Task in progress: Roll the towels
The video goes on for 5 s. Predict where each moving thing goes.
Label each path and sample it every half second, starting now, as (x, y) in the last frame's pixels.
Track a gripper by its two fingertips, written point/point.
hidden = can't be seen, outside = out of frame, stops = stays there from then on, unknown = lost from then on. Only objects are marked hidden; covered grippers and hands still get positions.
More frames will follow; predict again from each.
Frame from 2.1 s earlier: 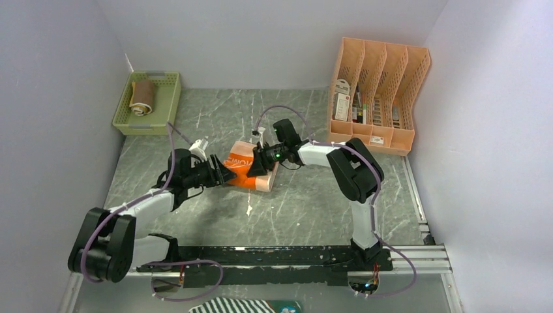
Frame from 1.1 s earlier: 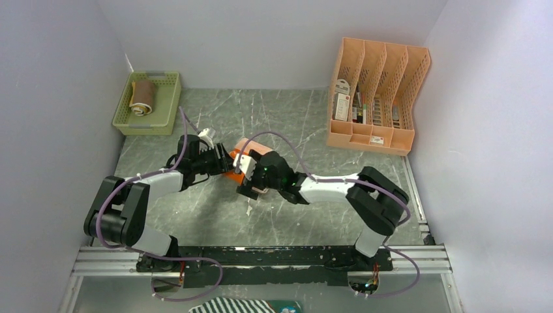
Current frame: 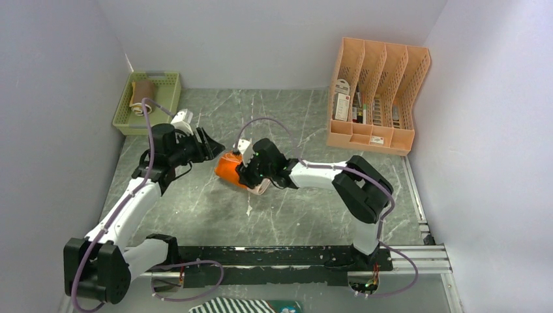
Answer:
orange and white towel: (243, 173) (246, 168) (247, 167) (246, 168) (244, 166) (244, 164) (247, 160) stops
robot's left gripper: (212, 148)/(224, 146) (218, 163)/(229, 161) (230, 154)/(239, 151) (233, 155)/(242, 152) (234, 149)/(243, 146) (235, 147)/(245, 144) (224, 133)/(237, 130) (225, 162)/(237, 153) (237, 159)/(246, 148) (237, 163)/(245, 150) (238, 167)/(246, 152)
robot's right gripper: (239, 181)/(245, 173) (238, 175)/(243, 171) (234, 172)/(245, 164) (238, 159)/(253, 140) (241, 173)/(256, 152) (241, 178)/(254, 158) (249, 170)/(259, 160) (250, 164)/(258, 160) (250, 166)/(258, 163) stops

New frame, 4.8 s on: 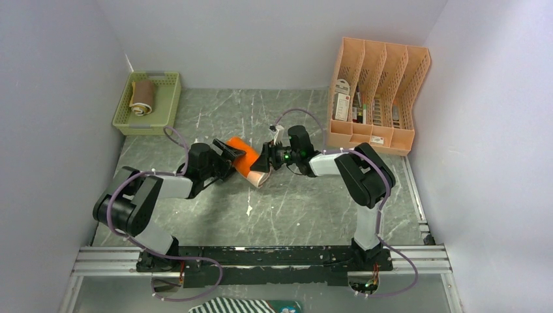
orange and white towel: (248, 162) (249, 163) (246, 153) (221, 131) (193, 111) (165, 91) (160, 96) stops
robot's left gripper: (236, 167)/(245, 152) (245, 165)/(250, 151) (243, 151)/(247, 146) (180, 105)/(191, 99) (149, 91)/(163, 90) (157, 84)/(169, 84) (160, 93)/(171, 91) (148, 87)/(165, 84) (145, 65)/(161, 65) (162, 91)/(167, 90) (143, 56)/(164, 55)
robot's right gripper: (250, 168)/(257, 165) (250, 172)/(256, 168) (249, 172)/(258, 162) (267, 149)/(279, 138) (257, 187)/(266, 170) (264, 196)/(274, 178) (264, 199)/(274, 181) (260, 200)/(270, 184) (254, 203)/(264, 187) (253, 204)/(263, 187) (248, 195)/(259, 178)

